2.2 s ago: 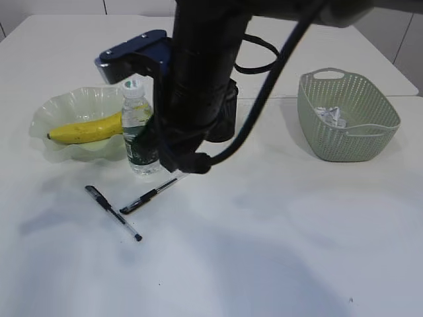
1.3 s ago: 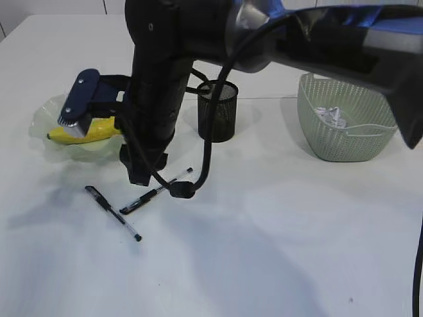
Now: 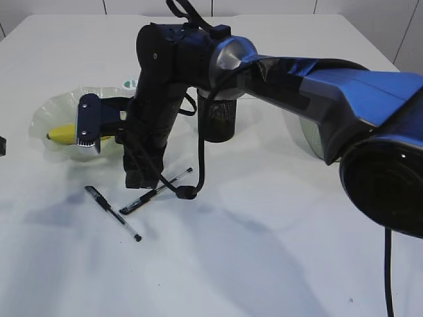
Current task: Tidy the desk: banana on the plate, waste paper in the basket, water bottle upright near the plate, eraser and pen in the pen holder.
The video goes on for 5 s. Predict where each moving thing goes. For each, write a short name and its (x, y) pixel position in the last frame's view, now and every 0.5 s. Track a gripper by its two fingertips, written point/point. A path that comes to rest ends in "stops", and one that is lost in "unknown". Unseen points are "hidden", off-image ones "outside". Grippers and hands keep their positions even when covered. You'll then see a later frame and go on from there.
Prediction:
black gel pen: (156, 191) (156, 191) (156, 191) (156, 191) (159, 193) (160, 194) (163, 198) (168, 199) (170, 199) (171, 201) (172, 203)
robot's right gripper: (133, 183)/(132, 166) (138, 190)/(136, 174) (142, 200)/(139, 183) (144, 205)/(141, 190) (146, 206)/(143, 190) (149, 209)/(146, 194) (152, 210)/(150, 201) (155, 210)/(154, 200) (158, 209)/(156, 199) (158, 214)/(156, 203) (161, 211)/(160, 202)

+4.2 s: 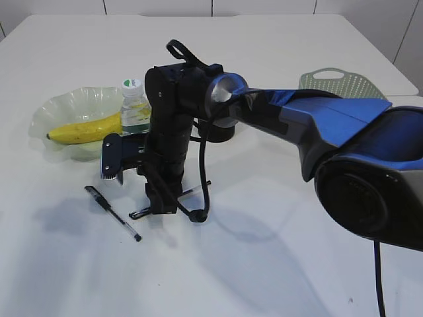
black gel pen: (170, 199) (171, 202) (172, 204) (173, 204) (173, 201) (181, 187) (196, 159) (211, 131) (231, 109) (249, 95) (230, 75)
robot's right gripper: (157, 210)/(155, 199) (161, 212)/(160, 201) (161, 211)/(160, 203) (161, 208)/(161, 205) (160, 203)/(160, 200) (157, 194)/(157, 191) (154, 183)/(155, 180) (173, 149)/(173, 146) (224, 102)/(224, 99) (240, 91)/(241, 89) (218, 67)/(219, 65)

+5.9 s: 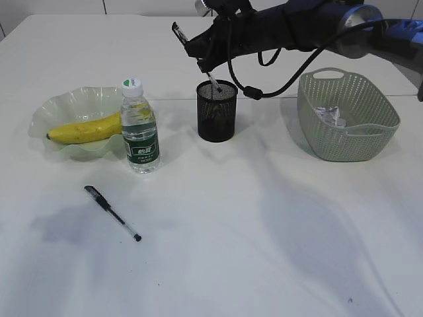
black gel pen: (197, 57) (200, 57) (201, 58) (207, 81) (211, 100) stops
robot's left gripper: outside outside outside outside outside outside outside outside outside/(9, 187) (44, 170)/(67, 160) (55, 180)/(78, 170)
robot's right gripper: (192, 49)/(194, 47) (199, 36)/(201, 35) (198, 46)/(200, 45) (195, 51)/(201, 48) (195, 49)/(201, 46) (209, 36)/(217, 34) (272, 31)/(283, 29) (263, 14)/(275, 14) (249, 18)/(261, 17) (261, 5)/(274, 4) (328, 64)/(342, 61)

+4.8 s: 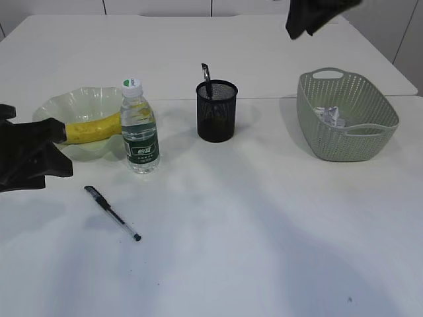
robot's left gripper: (52, 178)/(75, 168) (61, 174)/(83, 163) (56, 182)/(80, 174) (71, 152)/(93, 139) (100, 178)/(119, 165) (88, 180)/(108, 168) (96, 196)/(115, 185) (102, 202)/(120, 191) (103, 204)/(122, 193) (98, 203)/(116, 192) (101, 205)/(119, 194)
robot's right gripper: (296, 32)/(309, 29) (404, 79)/(420, 76) outside outside outside outside stops

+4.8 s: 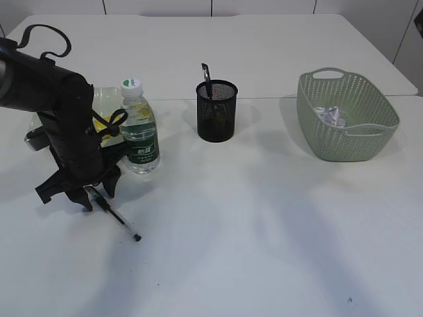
black gel pen: (112, 213) (112, 213) (111, 215) (108, 217) (93, 192) (78, 135) (106, 66) (152, 37) (191, 42) (202, 47) (204, 49)
robot's left gripper: (100, 204)/(118, 193) (103, 205)/(121, 194) (104, 208)/(111, 204) (105, 207)/(109, 204) (93, 177)/(97, 176) (75, 106)/(80, 105) (106, 38)/(111, 37) outside (210, 17)/(214, 17) (216, 23)/(219, 23) (219, 30)/(222, 30)

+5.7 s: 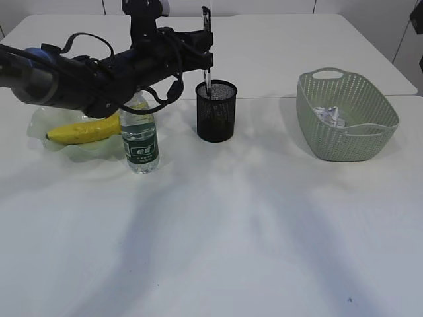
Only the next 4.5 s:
black gel pen: (208, 52) (207, 51) (207, 51) (207, 49) (223, 50) (215, 46) (220, 44) (229, 50) (229, 54) (227, 54)
robot's left gripper: (221, 36)/(224, 37) (220, 37)/(222, 38) (220, 37)/(223, 38) (221, 33)/(223, 34) (236, 36)/(239, 37) (227, 31)/(230, 31) (231, 17)/(234, 17) (241, 36)/(244, 36) (244, 37)/(247, 37) (241, 39)/(244, 40)

